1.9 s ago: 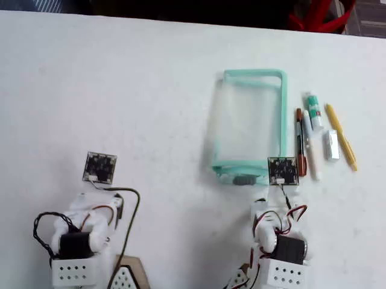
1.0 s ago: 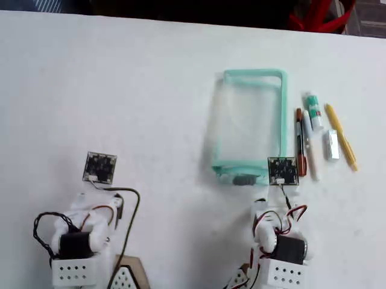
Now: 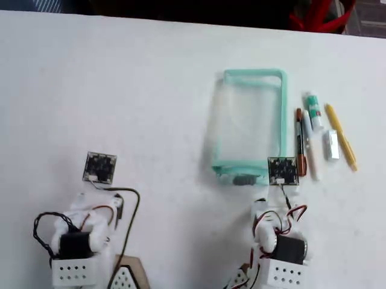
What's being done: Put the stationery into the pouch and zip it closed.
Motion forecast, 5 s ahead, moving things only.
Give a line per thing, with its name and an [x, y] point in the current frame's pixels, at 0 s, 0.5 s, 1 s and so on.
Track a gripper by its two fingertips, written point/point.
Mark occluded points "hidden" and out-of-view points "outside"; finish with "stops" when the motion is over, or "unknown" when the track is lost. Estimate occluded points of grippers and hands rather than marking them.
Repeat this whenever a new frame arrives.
left gripper: [108, 193]/[118, 194] [108, 193]/[118, 194] [108, 193]/[118, 194] [108, 193]/[118, 194] [105, 184]/[115, 186] [96, 162]/[109, 163] [110, 146]/[124, 149] [117, 138]/[131, 141] [118, 139]/[132, 141] [121, 139]/[135, 142] [122, 140]/[136, 143]
right gripper: [264, 198]/[271, 199] [264, 198]/[271, 199] [264, 198]/[271, 199] [264, 197]/[271, 198] [264, 196]/[271, 197] [264, 196]/[271, 197] [264, 195]/[272, 196] [263, 179]/[271, 176] [237, 195]/[243, 174] [236, 196]/[239, 171] [232, 187]/[233, 165]

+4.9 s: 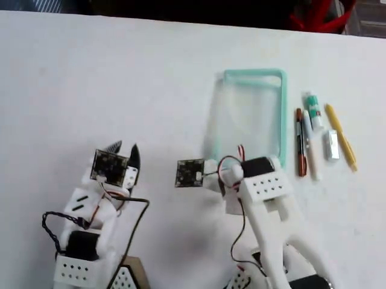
clear pouch with teal trim: [249, 122] [252, 118] [252, 116] [251, 124] [251, 131] [248, 136] [232, 138] [216, 148] [203, 146] [197, 135] [185, 136]
left gripper: [122, 140]/[136, 143] [122, 140]/[136, 143] [122, 140]/[136, 143] [144, 147]/[162, 161] [167, 153]/[188, 178] [185, 157]/[210, 191] [182, 150]/[207, 185] [177, 147]/[202, 181] [184, 148]/[203, 175] [170, 148]/[182, 163] [160, 150]/[174, 158]
right gripper: [232, 190]/[233, 166] [235, 178]/[236, 161] [234, 170]/[235, 163] [235, 173]/[235, 166] [235, 177]/[235, 170] [232, 173]/[232, 166] [211, 159]/[211, 152] [190, 174]/[188, 167] [193, 173]/[192, 167] [189, 152]/[191, 145] [190, 129]/[194, 124]

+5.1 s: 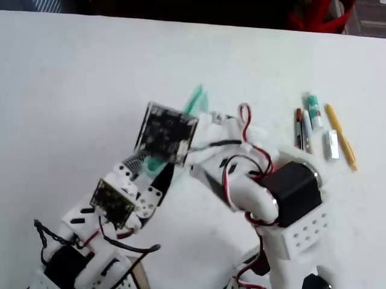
left gripper: [158, 150]/[174, 157] [159, 148]/[174, 154] [161, 146]/[174, 152] [161, 146]/[174, 152] [161, 146]/[174, 152] [161, 146]/[174, 152] [161, 146]/[174, 152] [161, 146]/[174, 152] [161, 146]/[174, 152] [161, 148]/[177, 156] [159, 152]/[186, 167]
right gripper: [191, 125]/[195, 119] [200, 108]/[204, 103] [209, 92]/[214, 86] [233, 78]/[238, 74] [252, 72]/[258, 69] [237, 101]/[264, 72] [214, 103]/[243, 71] [202, 101]/[227, 68] [200, 102]/[214, 81] [200, 103]/[207, 92] [202, 102]/[208, 94]

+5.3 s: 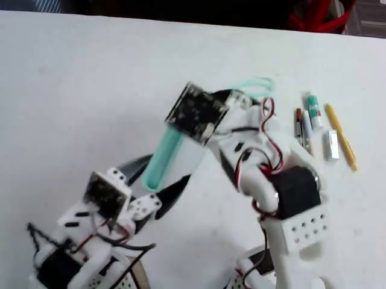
clear pouch with teal trim: [181, 144] [193, 104] [214, 75] [239, 84] [252, 94] [253, 98] stops
left gripper: [159, 154]/[192, 174] [156, 152]/[191, 174] [158, 146]/[191, 166] [158, 144]/[191, 162] [160, 144]/[193, 161] [161, 144]/[192, 160] [161, 144]/[190, 158] [161, 144]/[190, 158] [168, 139]/[197, 152] [184, 127]/[216, 137] [201, 114]/[233, 121]
right gripper: [203, 102]/[208, 95] [191, 119]/[196, 113] [206, 110]/[211, 105] [231, 92]/[239, 86] [221, 100]/[236, 87] [203, 104]/[223, 88] [200, 103]/[211, 81] [225, 109]/[235, 98] [256, 118]/[281, 136] [271, 121]/[291, 137] [285, 122]/[301, 138]

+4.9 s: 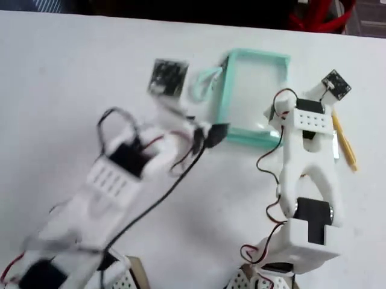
clear pouch with teal trim: [253, 98] [253, 98] [253, 98] [255, 98] [255, 99] [234, 103] [203, 108] [177, 123] [164, 154] [162, 173] [162, 178]
left gripper: [198, 117]/[230, 124] [213, 103]/[242, 106] [219, 105]/[247, 109] [228, 107]/[247, 110] [234, 107]/[244, 109] [216, 105]/[223, 109] [185, 103]/[188, 109] [157, 116]/[159, 123] [141, 153]/[144, 159] [136, 170]/[141, 179] [132, 156]/[145, 171]
right gripper: [283, 123]/[300, 138] [292, 119]/[307, 134] [291, 120]/[306, 135] [291, 120]/[306, 135] [291, 120]/[306, 135] [292, 121]/[307, 135] [293, 121]/[308, 135] [290, 122]/[309, 133] [279, 128]/[304, 131] [262, 134]/[286, 134] [239, 138]/[261, 136]

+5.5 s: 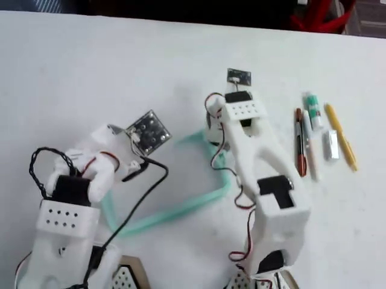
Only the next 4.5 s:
clear pouch with teal trim: [163, 182] [165, 169] [168, 156] [170, 143] [177, 161] [184, 160] [187, 160] [187, 157] [185, 142] [179, 131]
left gripper: [128, 141]/[148, 164] [116, 133]/[144, 160] [104, 125]/[140, 157] [92, 117]/[136, 153] [97, 140]/[139, 180] [130, 141]/[164, 187] [162, 134]/[186, 173] [173, 145]/[184, 159] [174, 138]/[179, 147] [160, 141]/[166, 147]
right gripper: [217, 141]/[236, 138] [203, 125]/[218, 121] [189, 109]/[199, 105] [175, 93]/[181, 88] [175, 115]/[181, 109] [178, 118]/[184, 112] [181, 119]/[188, 113] [181, 120]/[188, 114] [184, 116]/[190, 110] [190, 102]/[197, 98]

